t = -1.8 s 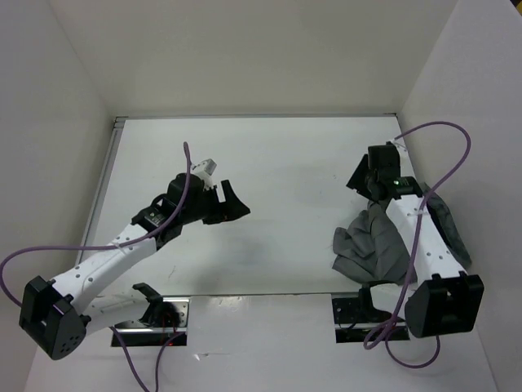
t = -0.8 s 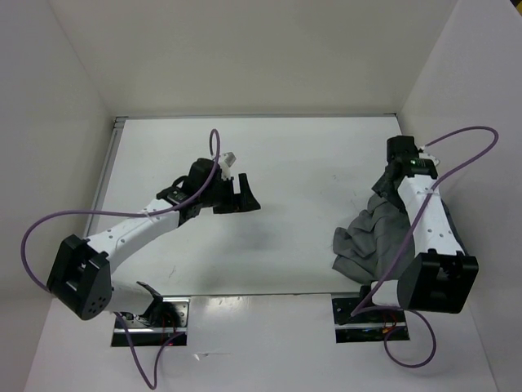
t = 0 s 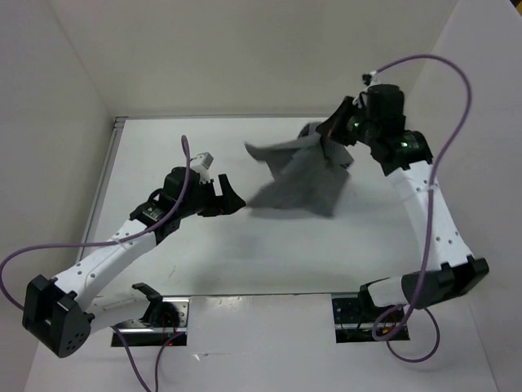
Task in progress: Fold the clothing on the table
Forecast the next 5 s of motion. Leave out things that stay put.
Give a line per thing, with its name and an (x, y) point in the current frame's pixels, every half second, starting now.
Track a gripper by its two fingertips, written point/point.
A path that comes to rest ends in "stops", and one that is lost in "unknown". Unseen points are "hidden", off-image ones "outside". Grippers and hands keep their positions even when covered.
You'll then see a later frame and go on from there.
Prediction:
grey pleated skirt: (302, 173) (242, 172) (239, 181) (239, 187) (240, 186) (243, 187) (240, 191) (234, 194) (234, 194) stops
robot's left gripper: (223, 204)/(244, 202) (199, 198)/(220, 194) (215, 198)/(235, 194) (229, 212)/(248, 208) (246, 206)/(246, 206) (252, 175)/(252, 175) (234, 140)/(234, 140) (236, 165)/(253, 160) (237, 206)/(256, 206) (237, 233)/(258, 237) (251, 236)/(251, 236)
robot's right gripper: (318, 128)/(318, 128) (288, 197)/(298, 200) (287, 175)/(299, 178) (292, 181)/(305, 183) (294, 186)/(306, 189) (302, 185)/(314, 189) (311, 176)/(324, 181) (312, 182)/(324, 187) (306, 189)/(317, 192) (304, 189)/(316, 192) (287, 204)/(300, 204)

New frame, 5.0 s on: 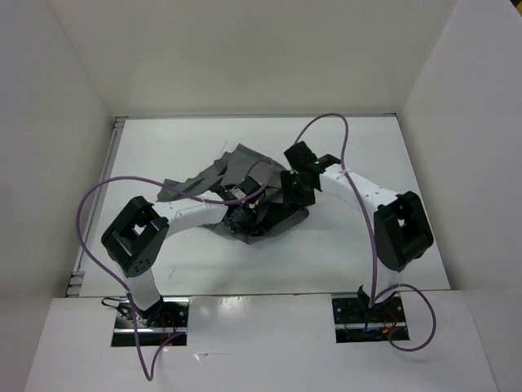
grey pleated skirt: (238, 195) (238, 195) (244, 200) (252, 203) (256, 207) (256, 207) (266, 193) (276, 178) (284, 192) stops
robot's left gripper: (252, 235)/(252, 235) (252, 234)/(252, 234) (249, 228)/(249, 228) (236, 213)/(236, 213) (215, 220)/(215, 220) (219, 221)/(219, 221) (218, 224)/(218, 224) (210, 227)/(224, 228) (224, 231)/(244, 231) (229, 236)/(249, 237) (240, 237)/(240, 237)
robot's right gripper: (286, 206)/(299, 206) (291, 203)/(305, 199) (298, 200)/(298, 200) (325, 181)/(325, 181) (338, 179)/(347, 183) (261, 215)/(274, 212) (262, 218)/(262, 218) (345, 152)/(351, 154) (327, 179)/(341, 182) (304, 198)/(318, 200) (302, 198)/(315, 200)

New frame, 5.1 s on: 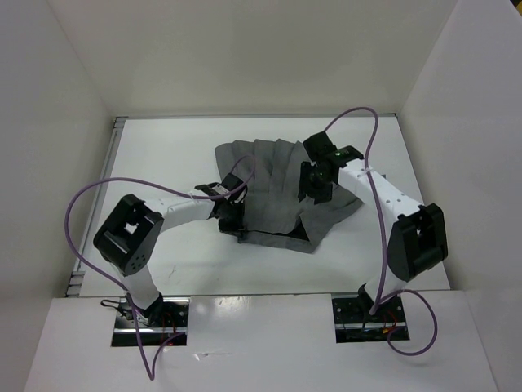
grey pleated skirt: (288, 193) (288, 193) (282, 176) (288, 182) (297, 196) (300, 177) (295, 172) (278, 198) (282, 203) (285, 200) (291, 197)
robot's left gripper: (241, 235)/(241, 235) (241, 235)/(241, 235) (232, 214)/(232, 214) (216, 200)/(240, 200) (227, 226)/(248, 223) (252, 230)/(252, 230) (223, 141)/(223, 141) (214, 232)/(231, 223) (228, 235)/(237, 232) (233, 255)/(241, 252) (247, 242)/(247, 242)
robot's right gripper: (301, 200)/(314, 202) (302, 217)/(306, 217) (301, 178)/(301, 178) (320, 209)/(320, 209) (331, 226)/(331, 226) (333, 221)/(333, 221) (330, 147)/(330, 147) (323, 236)/(323, 236) (326, 232)/(326, 232) stops

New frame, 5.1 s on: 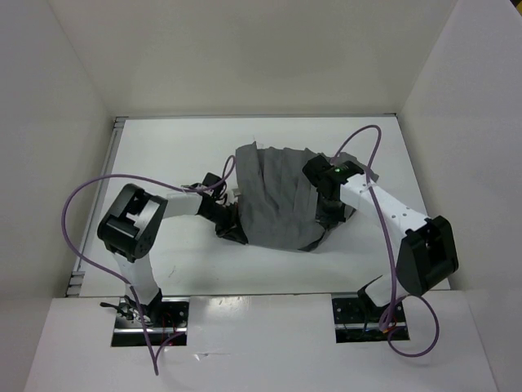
grey pleated skirt: (293, 196) (275, 130) (270, 189) (274, 224) (269, 147) (244, 133) (249, 162) (256, 193) (254, 193) stops
robot's left gripper: (246, 241)/(246, 241) (235, 108)/(235, 108) (220, 192)/(220, 192) (213, 157)/(213, 157) (220, 127)/(220, 127) (213, 169)/(213, 169) (210, 221)/(210, 221) (206, 212)/(206, 212) (202, 173)/(211, 159) (194, 181)/(205, 170) (187, 183)/(202, 174)
robot's right gripper: (328, 228)/(328, 228) (351, 116)/(351, 116) (326, 176)/(326, 176) (331, 144)/(331, 144) (313, 95)/(313, 95) (292, 136)/(292, 136) (302, 217)/(302, 217) (304, 201)/(304, 201) (303, 151)/(308, 154) (302, 153)/(310, 154) (285, 174)/(293, 174)

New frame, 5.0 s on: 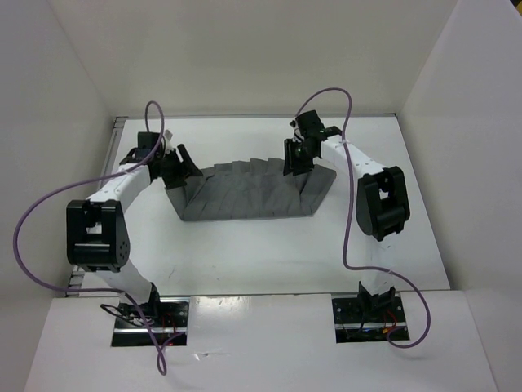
grey pleated skirt: (253, 190) (253, 190) (253, 190) (253, 190) (252, 190) (250, 191) (246, 189) stops
robot's left gripper: (187, 183)/(202, 174) (201, 170)/(217, 171) (208, 173)/(216, 175) (208, 173)/(215, 175) (210, 177)/(210, 177) (211, 173)/(211, 173) (193, 170)/(193, 170) (193, 178)/(193, 178) (191, 174)/(191, 174) stops
robot's right gripper: (285, 174)/(293, 174) (292, 176)/(301, 176) (300, 183)/(308, 183) (300, 182)/(308, 183) (305, 185)/(313, 186) (303, 186)/(310, 187) (304, 186)/(311, 187) (305, 186)/(312, 187) (302, 181)/(310, 182) (269, 157)/(277, 155) (273, 175)/(280, 173)

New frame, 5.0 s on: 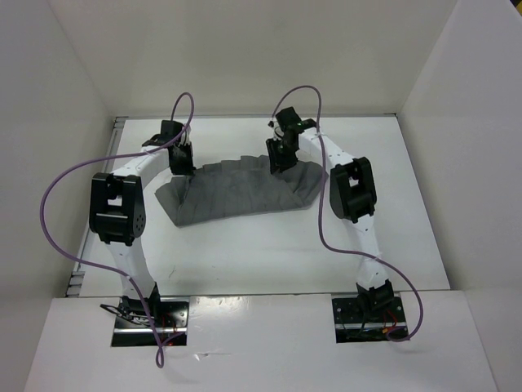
grey pleated skirt: (242, 189) (242, 189) (242, 189) (242, 189) (242, 189) (242, 189) (258, 186) (268, 184) stops
robot's left gripper: (192, 173)/(192, 173) (193, 173)/(193, 173) (192, 173)/(192, 173) (192, 173)/(192, 173) (192, 173)/(192, 173) (191, 174)/(191, 174) (193, 174)/(193, 174) (193, 174)/(202, 171) (185, 179)/(205, 173) (194, 216)/(212, 204) (197, 216)/(214, 203)
robot's right gripper: (272, 173)/(280, 171) (273, 179)/(277, 178) (293, 177)/(293, 177) (289, 171)/(299, 173) (269, 165)/(279, 166) (273, 171)/(273, 171) (301, 168)/(301, 168) (306, 168)/(313, 170) (310, 170)/(331, 176) (310, 197)/(331, 204) (310, 186)/(331, 193)

